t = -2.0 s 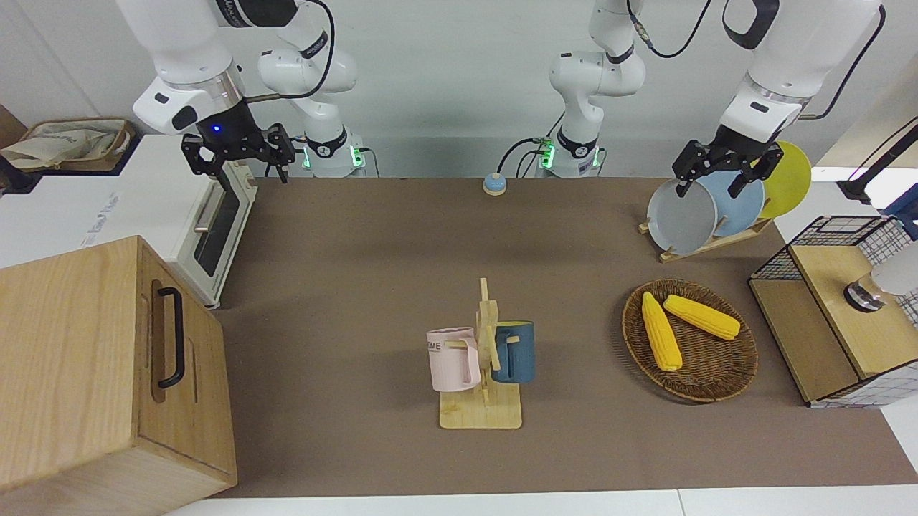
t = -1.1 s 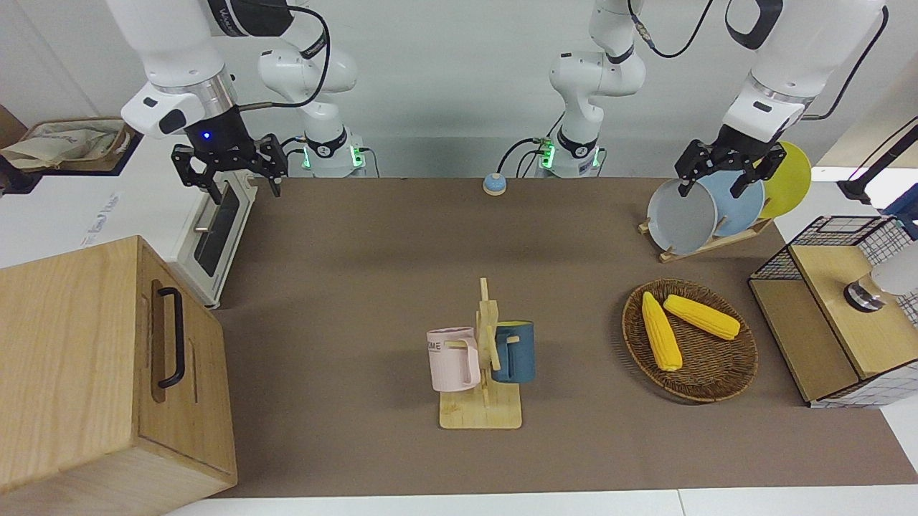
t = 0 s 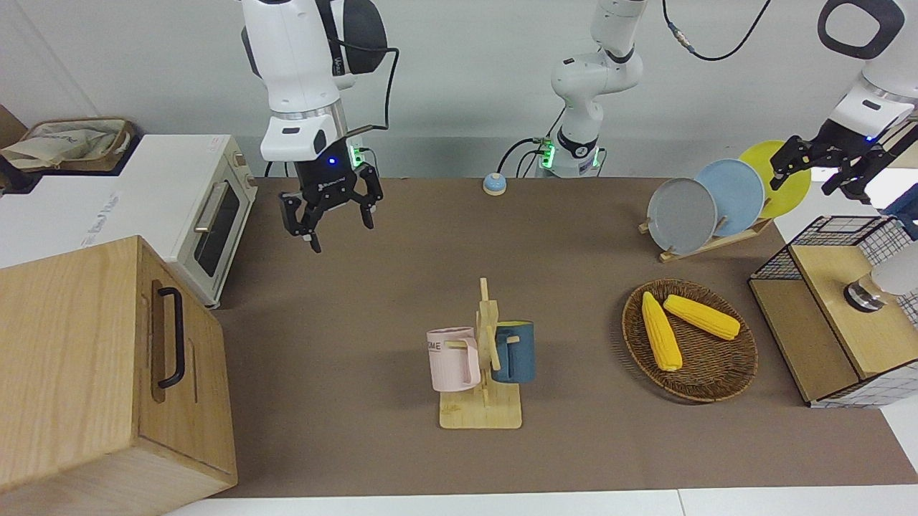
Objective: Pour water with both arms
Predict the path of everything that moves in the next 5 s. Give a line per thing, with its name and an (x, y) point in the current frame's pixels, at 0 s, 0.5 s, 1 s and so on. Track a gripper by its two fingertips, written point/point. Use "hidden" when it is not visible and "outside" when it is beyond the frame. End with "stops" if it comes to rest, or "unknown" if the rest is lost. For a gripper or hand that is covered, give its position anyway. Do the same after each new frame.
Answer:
left gripper: (317, 252)/(370, 228) (364, 286)/(411, 260) (382, 313)/(426, 286) (400, 327)/(438, 300) (413, 336)/(446, 310) (418, 341)/(448, 317) (424, 345)/(438, 330) (426, 349)/(433, 336) stops
right gripper: (775, 189)/(828, 193) (805, 192)/(854, 198) (831, 196)/(877, 205) (858, 207)/(899, 215) (867, 234)/(909, 234) (875, 252)/(915, 244) (875, 266)/(915, 252) (873, 272)/(914, 257) stops

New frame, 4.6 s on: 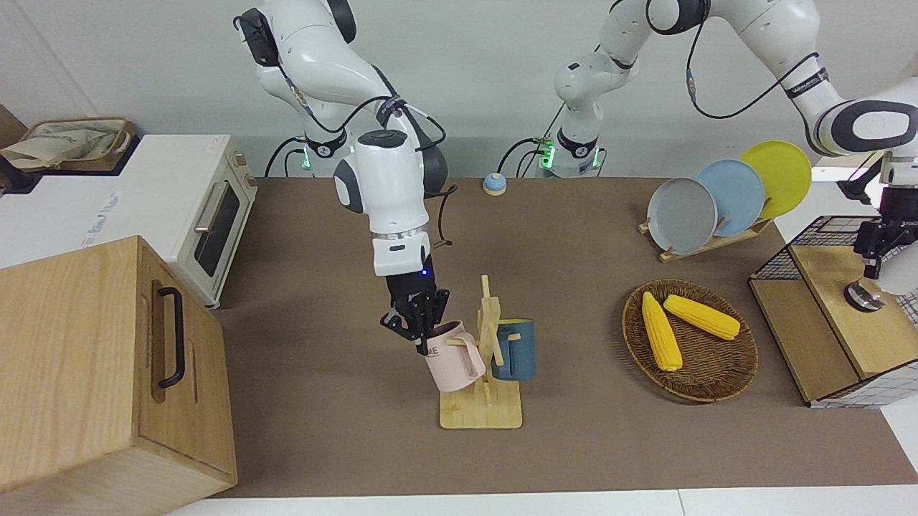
pink mug: (453, 357) (453, 357) (453, 357) (453, 357) (453, 355) (448, 352) (439, 351) (428, 353) (410, 354) (381, 351) (346, 334)
white bottle with metal cap: (892, 275) (892, 275) (893, 275) (894, 275) (894, 275) (899, 271) (909, 263) (912, 259) (912, 256) (909, 247) (896, 233)
left gripper: (425, 355)/(432, 341) (425, 355)/(432, 341) (425, 355)/(432, 341) (425, 355)/(432, 341) (423, 353)/(430, 339) (418, 350)/(425, 336) (409, 347)/(417, 333) (399, 350)/(406, 336) (381, 351)/(388, 336) (350, 347)/(357, 333) (313, 331)/(322, 317)
right gripper: (871, 278)/(912, 264) (871, 278)/(912, 264) (873, 280)/(911, 265) (876, 282)/(909, 267) (876, 282)/(909, 267) (885, 276)/(911, 262) (904, 263)/(916, 252) (909, 258)/(917, 248) (910, 254)/(917, 244) (905, 248)/(917, 235) (886, 239)/(911, 224)

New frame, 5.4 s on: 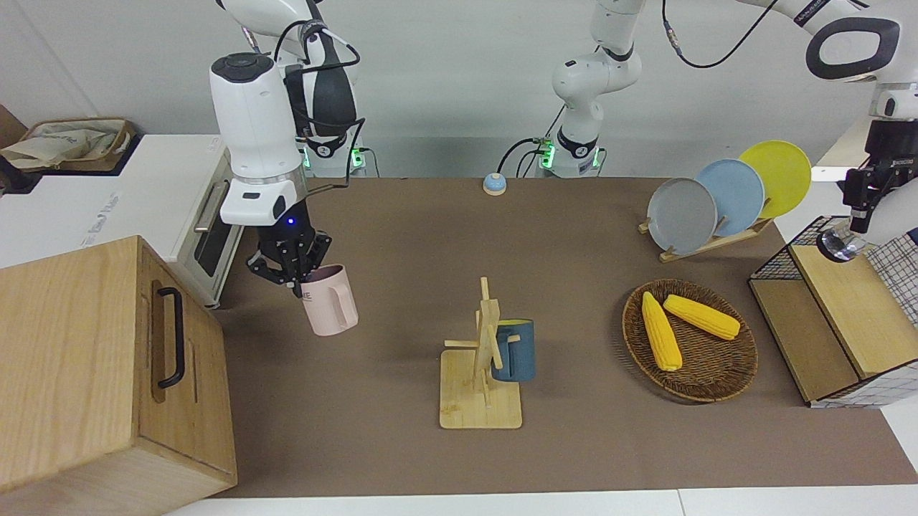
pink mug: (328, 300) (351, 261) (398, 240) (457, 219) (500, 229) (541, 241) (567, 255) (568, 273) (568, 287) stops
white bottle with metal cap: (881, 221) (848, 213) (807, 210) (793, 205) (760, 204) (725, 203) (697, 202) (679, 200) (664, 199) (658, 199) (654, 201)
left gripper: (298, 297)/(306, 284) (323, 254)/(331, 243) (377, 226)/(384, 219) (440, 202)/(448, 198) (488, 212)/(495, 209) (534, 225)/(542, 222) (563, 239)/(570, 236) (564, 257)/(571, 254) (565, 272)/(572, 269) (565, 275)/(573, 273) (562, 278)/(581, 281)
right gripper: (858, 232)/(895, 216) (819, 229)/(861, 213) (779, 225)/(820, 210) (767, 221)/(806, 205) (735, 218)/(773, 204) (701, 214)/(739, 203) (674, 211)/(712, 202) (657, 208)/(695, 200) (643, 206)/(680, 199) (637, 206)/(674, 199) (633, 208)/(670, 201)

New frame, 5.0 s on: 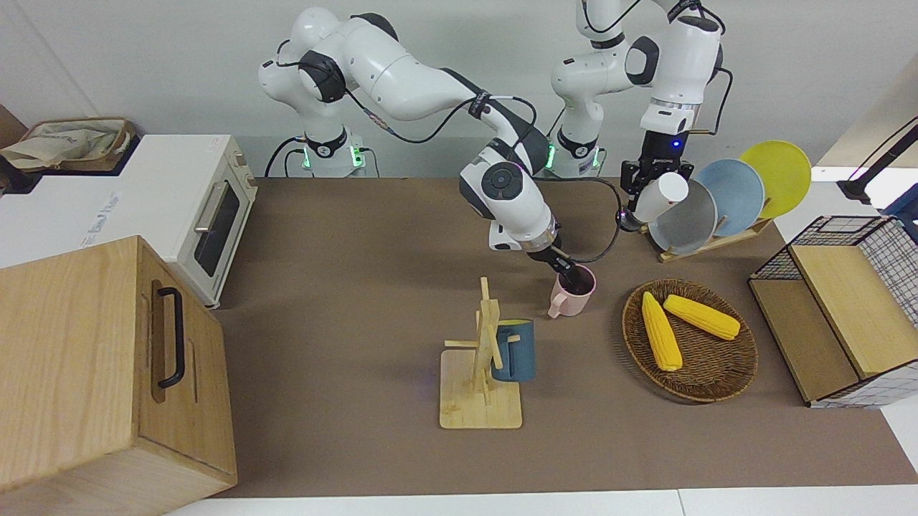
white bottle with metal cap: (654, 201) (641, 202) (628, 203) (616, 205) (608, 213) (599, 221) (592, 228) (594, 231) (594, 237) (594, 244) (592, 245)
left gripper: (562, 278)/(581, 281) (533, 270)/(561, 275) (503, 263)/(541, 270) (465, 255)/(511, 263) (392, 249)/(441, 253) (319, 243)/(371, 243) (257, 229)/(311, 226) (242, 211)/(299, 212) (232, 197)/(291, 201) stops
right gripper: (633, 208)/(670, 201) (621, 208)/(658, 202) (609, 209)/(646, 204) (598, 211)/(635, 206) (590, 217)/(627, 213) (581, 223)/(619, 220) (575, 229)/(612, 226) (576, 233)/(614, 230) (576, 238)/(614, 235) stops

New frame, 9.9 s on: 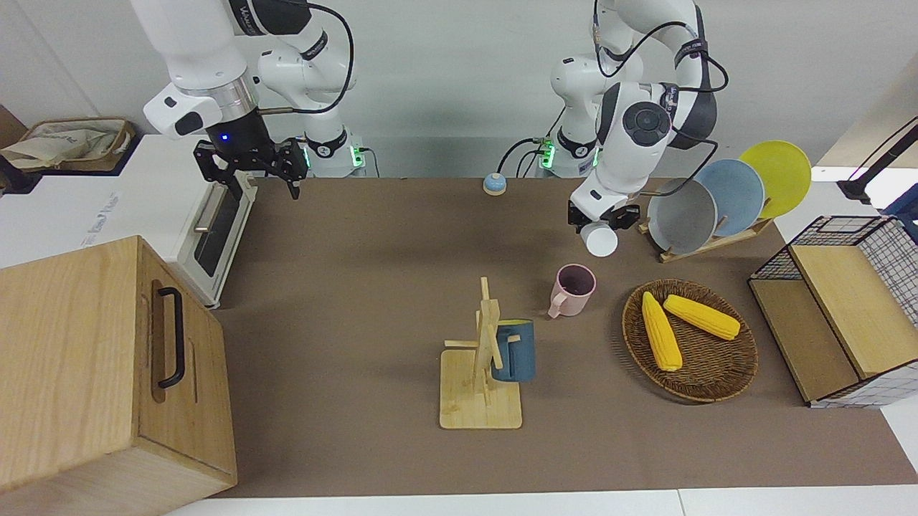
white bottle with metal cap: (598, 239) (597, 237) (618, 226) (645, 215) (722, 217) (799, 218) (872, 227) (907, 250) (914, 259) (912, 267) (905, 274)
right gripper: (579, 234)/(618, 235) (577, 235)/(617, 234) (598, 228)/(638, 224) (624, 221)/(663, 215) (698, 227)/(738, 217) (771, 233)/(813, 219) (845, 244)/(886, 227) (894, 256)/(916, 241) (907, 257)/(917, 246) (903, 264)/(917, 252) (891, 274)/(917, 259)

